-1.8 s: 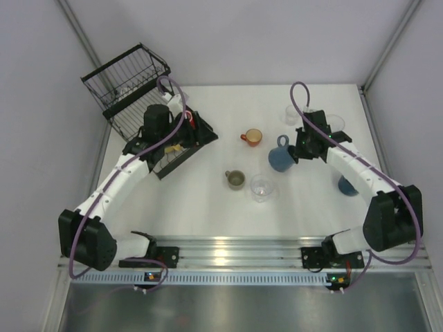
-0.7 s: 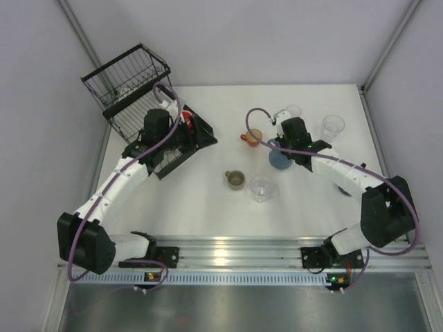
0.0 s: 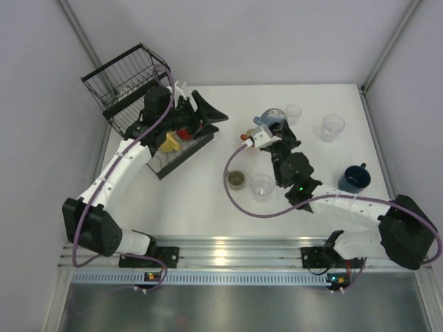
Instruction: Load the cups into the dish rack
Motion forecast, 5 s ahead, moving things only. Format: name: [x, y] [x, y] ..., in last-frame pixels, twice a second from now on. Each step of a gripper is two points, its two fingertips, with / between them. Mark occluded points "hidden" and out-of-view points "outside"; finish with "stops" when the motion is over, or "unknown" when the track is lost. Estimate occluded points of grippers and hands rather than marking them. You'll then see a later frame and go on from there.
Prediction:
blue floral mug: [272, 121] [261, 129] [249, 129] [242, 121] [243, 115] [244, 111] [245, 108] [243, 109] [244, 112] [244, 113] [242, 104]
robot's left gripper: [219, 129]/[227, 118] [223, 145]/[230, 134] [226, 140]/[231, 127] [227, 133]/[231, 122] [221, 126]/[226, 115] [218, 129]/[221, 120] [223, 131]/[224, 122] [233, 130]/[232, 124] [234, 129]/[233, 127] [234, 128]/[233, 126] [234, 121]/[233, 119]
robot's right gripper: [282, 120]/[283, 119] [259, 134]/[260, 133] [249, 130]/[249, 130] [242, 124]/[242, 123] [243, 118]/[243, 118] [244, 112]/[245, 112] [248, 111]/[248, 110] [245, 115]/[245, 115] [248, 119]/[248, 119] [246, 120]/[247, 120] [243, 123]/[245, 121]

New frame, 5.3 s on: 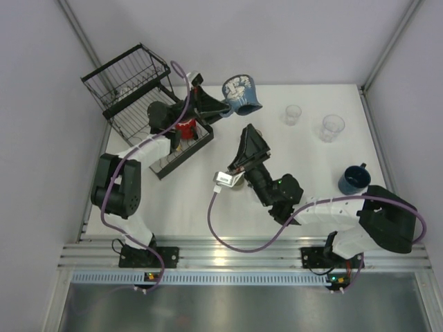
blue floral mug: [240, 95] [218, 95] [196, 95] [163, 102] [140, 109] [129, 118] [127, 119] [130, 124] [134, 128] stops
robot's left gripper: [232, 109]/[230, 106] [228, 102]/[228, 99] [195, 107]/[198, 105] [162, 117]/[166, 115] [143, 125]/[147, 124] [135, 133]/[138, 132] [133, 131]/[136, 130] [137, 133]/[140, 132] [139, 138]/[142, 137] stops
robot's right gripper: [244, 128]/[248, 124] [262, 132]/[271, 128] [285, 120]/[298, 117] [285, 133]/[298, 130] [290, 137]/[303, 134] [297, 138]/[310, 135] [301, 139]/[315, 136] [305, 140]/[319, 137] [304, 140]/[317, 137] [301, 142]/[315, 139] [301, 143]/[314, 139]

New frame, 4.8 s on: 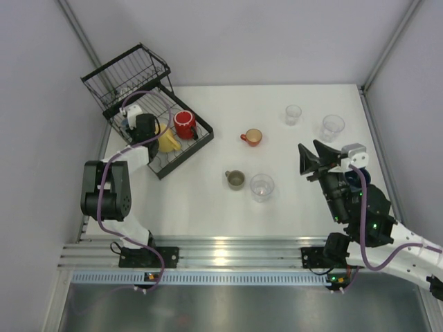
robot's left gripper: [139, 138]/[142, 136] [137, 138]/[142, 136] [137, 140]/[142, 138] [139, 141]/[142, 139] [138, 144]/[144, 140] [138, 143]/[143, 139] [140, 141]/[144, 139] [138, 144]/[145, 139] [140, 144]/[144, 141] [142, 146]/[145, 144] [144, 150]/[147, 148]

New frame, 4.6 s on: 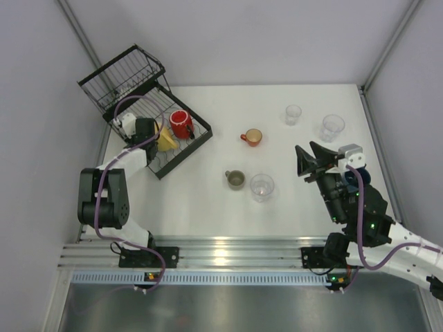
robot's left gripper: [142, 147]/[145, 145] [145, 151]/[148, 148] [145, 153]/[151, 148] [144, 153]/[150, 148] [136, 143]/[143, 138] [126, 129]/[133, 123] [128, 129]/[136, 123] [131, 132]/[139, 125] stops
robot's right gripper: [298, 144]/[311, 141] [297, 145]/[309, 141] [296, 145]/[309, 142] [297, 145]/[309, 142] [298, 146]/[310, 142] [293, 144]/[306, 140] [243, 92]/[254, 90] [202, 117]/[210, 115] [197, 122]/[204, 121] [205, 116]/[212, 115] [204, 125]/[211, 124]

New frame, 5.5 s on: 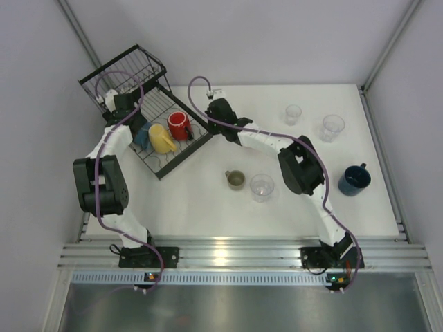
blue floral mug: [142, 135] [142, 134] [143, 133] [143, 132] [143, 131] [143, 131] [150, 131] [156, 131] stops
black wire dish rack: [146, 115] [147, 115] [148, 114] [148, 114] [148, 114] [149, 114] [155, 114] [161, 113] stops
yellow mug: [161, 139] [162, 139] [163, 139] [163, 139] [163, 139] [164, 139] [171, 138] [177, 137] [177, 138] stops
red mug: [179, 126] [180, 127] [181, 127] [181, 127] [181, 127] [181, 126] [188, 125] [195, 124] [194, 125] stops
robot's left gripper: [131, 129]/[139, 122] [133, 127]/[142, 120] [129, 124]/[138, 117] [114, 120]/[123, 112] [110, 108]/[119, 99] [96, 113]/[102, 104] [100, 138]/[104, 128] [117, 141]/[121, 131] [136, 142]/[142, 131] [145, 142]/[153, 130] [144, 137]/[153, 125]
robot's right gripper: [210, 128]/[210, 128] [211, 129]/[212, 129] [212, 129]/[213, 129] [212, 129]/[213, 128] [212, 129]/[213, 128] [212, 129]/[213, 128] [221, 126]/[222, 126] [225, 125]/[225, 125] [224, 127]/[224, 127] [223, 130]/[223, 130] [223, 131]/[223, 131]

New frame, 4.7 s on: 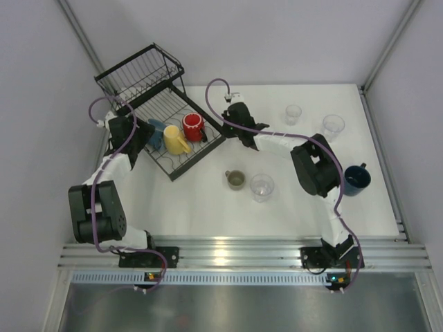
robot's left gripper: [145, 139]/[154, 127] [144, 138]/[151, 126] [143, 136]/[149, 129] [137, 139]/[142, 132] [132, 144]/[137, 136] [130, 146]/[137, 137] [131, 144]/[139, 135] [139, 140]/[148, 128] [143, 138]/[152, 127] [143, 134]/[145, 132] [139, 135]/[140, 135]

